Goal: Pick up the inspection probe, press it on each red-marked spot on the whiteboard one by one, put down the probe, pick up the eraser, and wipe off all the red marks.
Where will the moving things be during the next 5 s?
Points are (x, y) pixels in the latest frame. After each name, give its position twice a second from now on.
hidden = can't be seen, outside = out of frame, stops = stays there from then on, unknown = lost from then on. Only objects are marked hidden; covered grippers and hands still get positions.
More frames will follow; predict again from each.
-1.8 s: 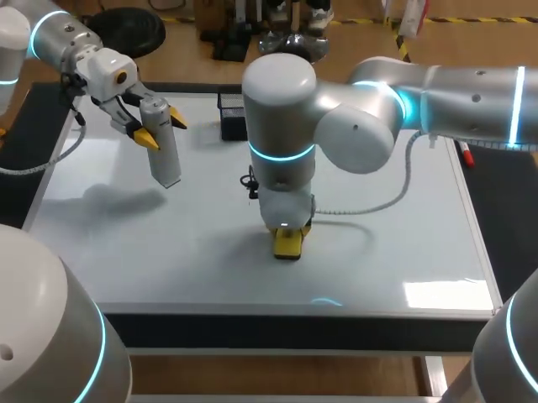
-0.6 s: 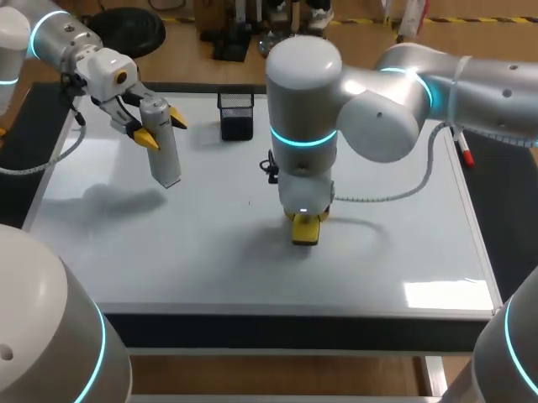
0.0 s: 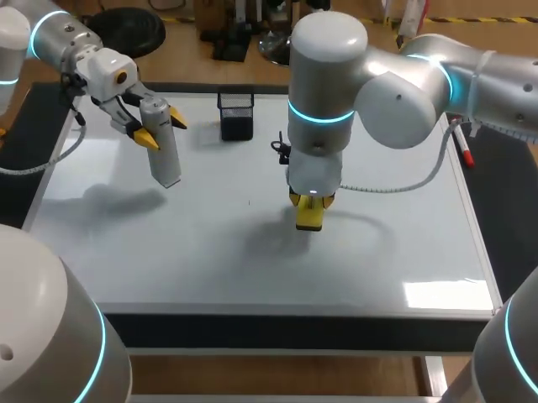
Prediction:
yellow whiteboard eraser: (310, 207) (310, 205) (314, 182) (314, 149) (307, 134) (300, 129) (295, 128) stops
robot's right gripper: (311, 203) (311, 201) (315, 178) (314, 145) (307, 127) (299, 125) (295, 125) (295, 125) (305, 119) (315, 100) (319, 68)

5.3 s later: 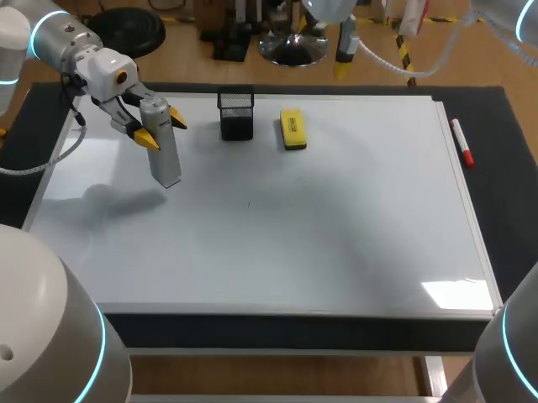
gray inspection probe: (161, 142) (161, 142) (161, 142) (161, 142) (167, 126) (182, 105) (196, 80) (208, 65) (220, 60) (225, 57) (228, 57)
robot's left gripper: (170, 132) (170, 132) (170, 132) (170, 132) (179, 115) (194, 92) (210, 65) (221, 50) (233, 43) (235, 38) (239, 40)
robot's right gripper: (319, 58) (319, 45) stops

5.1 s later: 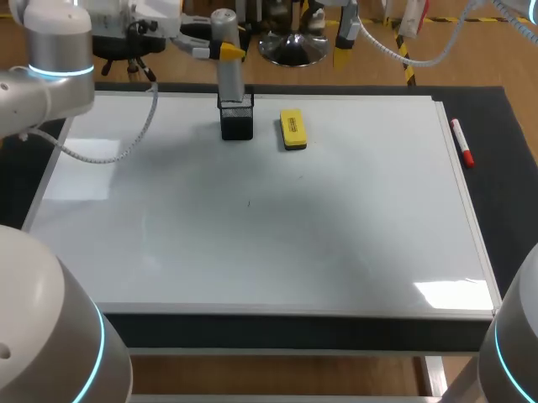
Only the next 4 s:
gray inspection probe: (228, 57) (229, 60) (230, 65) (232, 71) (233, 79) (233, 85) (233, 90) (235, 95) (235, 95)
robot's left gripper: (239, 39) (240, 43) (240, 47) (243, 53) (243, 64) (243, 69) (244, 73) (242, 72) (229, 67)

